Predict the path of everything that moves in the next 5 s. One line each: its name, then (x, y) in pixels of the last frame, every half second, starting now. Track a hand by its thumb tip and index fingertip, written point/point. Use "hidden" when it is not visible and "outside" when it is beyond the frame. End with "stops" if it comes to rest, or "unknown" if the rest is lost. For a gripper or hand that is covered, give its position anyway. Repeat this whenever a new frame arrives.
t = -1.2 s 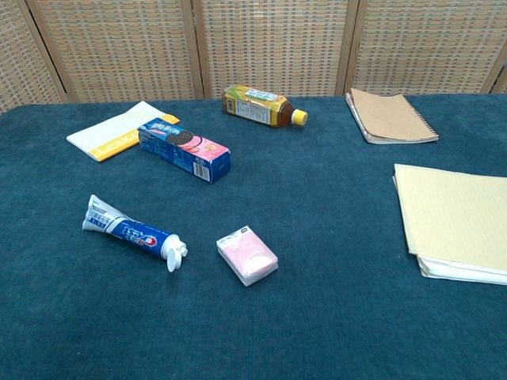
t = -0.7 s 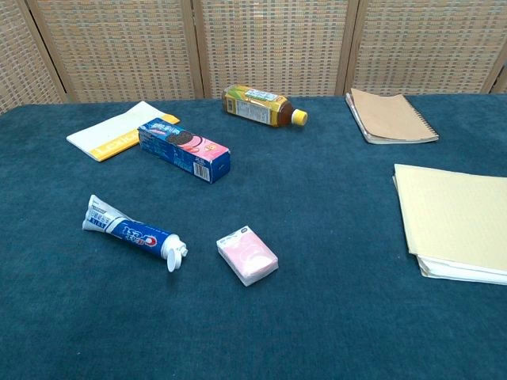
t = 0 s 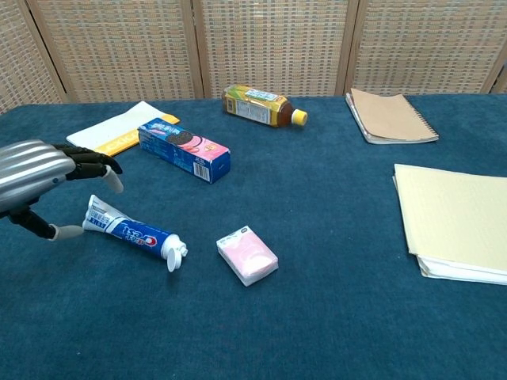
blue and white toothpaste tube: (134, 232) (135, 232) (136, 229) (139, 227) (142, 194) (183, 130) (237, 103) (291, 91) (325, 87) (338, 83) (344, 80)
left robot hand: (82, 230)/(121, 191) (116, 238)/(150, 207) (125, 235)/(147, 217) (129, 232)/(144, 218) (132, 204)/(143, 186) (173, 143)/(179, 120) (227, 118)/(231, 95) (280, 108)/(282, 86) (315, 104)/(315, 82) (328, 99)/(327, 77) (334, 96)/(333, 74)
right robot hand: outside outside outside outside outside outside outside outside outside (339, 0)/(303, 6) (353, 0)/(314, 3)

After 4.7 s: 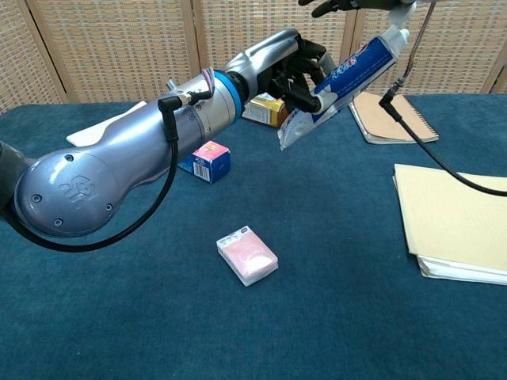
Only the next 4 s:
blue and white toothpaste tube: (345, 81) (344, 80) (350, 72) (352, 66) (356, 64) (342, 70) (278, 118) (223, 177) (196, 222)
left robot hand: (336, 97)/(334, 75) (334, 95)/(332, 73) (337, 89)/(334, 66) (339, 83)/(335, 60) (346, 83)/(342, 58) (337, 87)/(334, 61) (270, 131)/(275, 107) (210, 180)/(229, 144) (181, 214)/(213, 158)
right robot hand: (341, 0)/(301, 2) (360, 0)/(323, 3) (366, 0)/(330, 2) (369, 0)/(335, 4) (372, 0)/(342, 10) (382, 0)/(347, 9) (448, 0)/(415, 5) (487, 0)/(455, 3) outside

